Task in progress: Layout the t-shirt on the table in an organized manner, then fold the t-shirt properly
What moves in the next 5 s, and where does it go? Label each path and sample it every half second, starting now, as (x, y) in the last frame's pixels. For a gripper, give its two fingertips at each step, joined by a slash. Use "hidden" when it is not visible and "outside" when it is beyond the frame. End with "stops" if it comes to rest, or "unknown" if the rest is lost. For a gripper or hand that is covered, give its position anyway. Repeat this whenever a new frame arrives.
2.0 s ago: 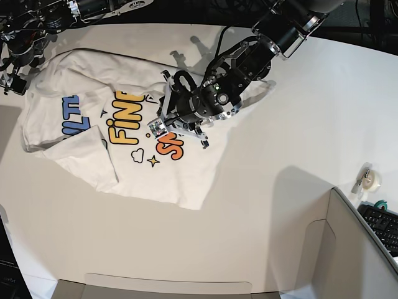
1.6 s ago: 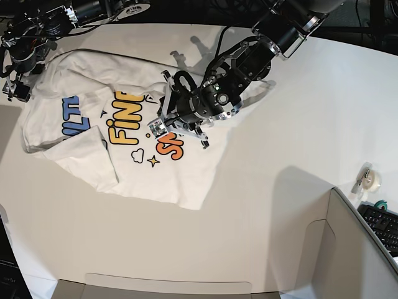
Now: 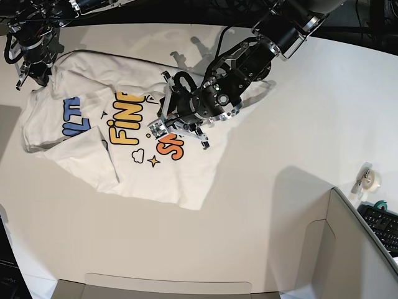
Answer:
white printed t-shirt: (139, 123) (129, 112) (127, 111) (135, 113) (156, 124) (160, 126) (162, 126) (162, 126) (162, 126) (162, 125) (164, 122)
robot's left gripper: (165, 120)/(162, 113) (162, 122)/(158, 115) (111, 141)/(105, 127) (98, 133)/(95, 119) (71, 125)/(71, 109) (80, 123)/(80, 108) (68, 119)/(68, 103) (70, 119)/(71, 104) (61, 130)/(62, 114) (70, 143)/(70, 128) (64, 131)/(65, 117)
robot's right gripper: (52, 83)/(53, 82) (27, 68)/(28, 66) (31, 62)/(31, 61) (63, 68)/(63, 67) (96, 88)/(95, 87) (104, 87)/(103, 86) (93, 77)/(92, 76) (89, 74)/(89, 73) (88, 67)/(87, 66) (92, 64)/(91, 63) (102, 58)/(101, 57)

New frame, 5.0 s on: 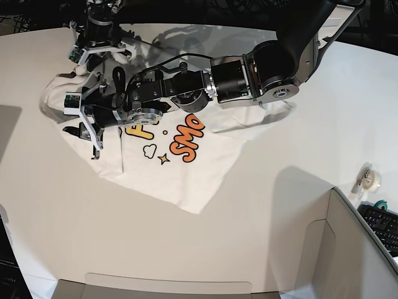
white printed t-shirt: (164, 122) (179, 126) (190, 130) stops
robot's left gripper: (64, 131)/(65, 117) (65, 127)/(66, 112) (69, 121)/(71, 107) (65, 121)/(70, 109) (83, 133)/(89, 122) (81, 139)/(86, 128) (78, 132)/(85, 121) (88, 115)/(97, 105) (95, 116)/(104, 105) (83, 119)/(92, 109) (83, 123)/(91, 112)
robot's right gripper: (102, 58)/(101, 57) (130, 77)/(129, 76) (139, 86)/(137, 86) (138, 86)/(136, 86) (143, 80)/(142, 80) stops

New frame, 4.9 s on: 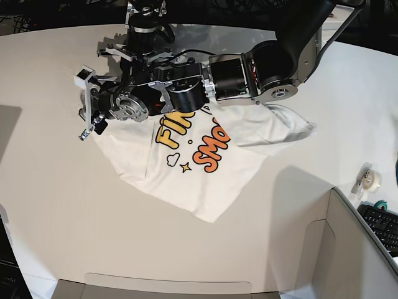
robot's left gripper: (82, 121)/(90, 110) (90, 111)/(98, 101) (87, 115)/(95, 106) (86, 115)/(95, 106) (80, 110)/(89, 101) (80, 110)/(89, 101) (82, 109)/(91, 100) (89, 98)/(97, 88) (93, 93)/(93, 92) (82, 97)/(83, 96) (80, 124)/(80, 124)
robot's right gripper: (141, 80)/(140, 80) (149, 76)/(148, 76) (151, 76)/(149, 76) (155, 75)/(153, 75) (153, 76)/(151, 76) (154, 73)/(153, 73) stops

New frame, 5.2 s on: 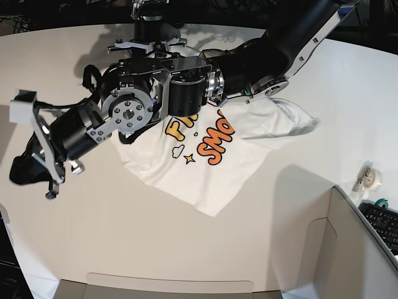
white printed t-shirt: (197, 123) (197, 123) (197, 123) (197, 123) (197, 123) (198, 122) (198, 122) (198, 121) (197, 122) (193, 121) (183, 111)
robot's left gripper: (28, 169)/(28, 169) (51, 150)/(53, 145) (55, 119)/(67, 106) (69, 112)/(80, 99) (74, 116)/(84, 102) (92, 113)/(102, 100) (93, 107)/(103, 94) (89, 102)/(98, 90) (93, 96)/(93, 95) (67, 124)/(67, 122) (80, 187)/(80, 186)
robot's right gripper: (156, 71)/(154, 71) (156, 70)/(154, 70) (156, 69)/(155, 69) (157, 68)/(155, 69) (157, 67)/(155, 67) (157, 67)/(155, 67) (157, 67)/(155, 67) (157, 67)/(155, 67) (157, 67)/(155, 67) (151, 70)/(150, 71) (96, 51)/(94, 51)

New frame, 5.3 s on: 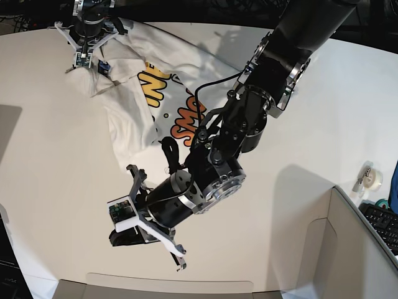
robot's left gripper: (116, 249)/(116, 248) (122, 140)/(121, 128) (99, 100)/(107, 86) (89, 112)/(96, 96) (96, 116)/(101, 100) (96, 104)/(100, 88) (95, 113)/(99, 97) (99, 114)/(104, 98) (104, 98)/(110, 84) (109, 93)/(109, 92) (93, 135)/(93, 134)
robot's right gripper: (89, 43)/(87, 43) (93, 49)/(92, 48) (94, 44)/(92, 44) (94, 41)/(92, 41) (94, 41)/(93, 41) (96, 41)/(94, 41) (96, 41)/(94, 40) (101, 40)/(100, 39) (101, 38)/(99, 38) (101, 39)/(99, 38) (100, 44)/(98, 44)

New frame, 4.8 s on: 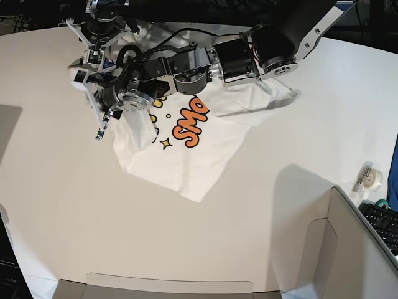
white printed t-shirt: (178, 105) (172, 111) (169, 128) (152, 165) (165, 195) (177, 224) (223, 245) (287, 272) (303, 269) (317, 251) (339, 240)
robot's left gripper: (91, 110)/(91, 109) (97, 161)/(97, 160) (117, 204)/(117, 203) (150, 266)/(149, 265) outside outside outside outside outside outside outside
robot's right gripper: (100, 40)/(98, 40) (88, 57)/(87, 57) (79, 110)/(77, 110) (54, 173)/(52, 172) (26, 246)/(24, 245) outside outside outside outside outside outside

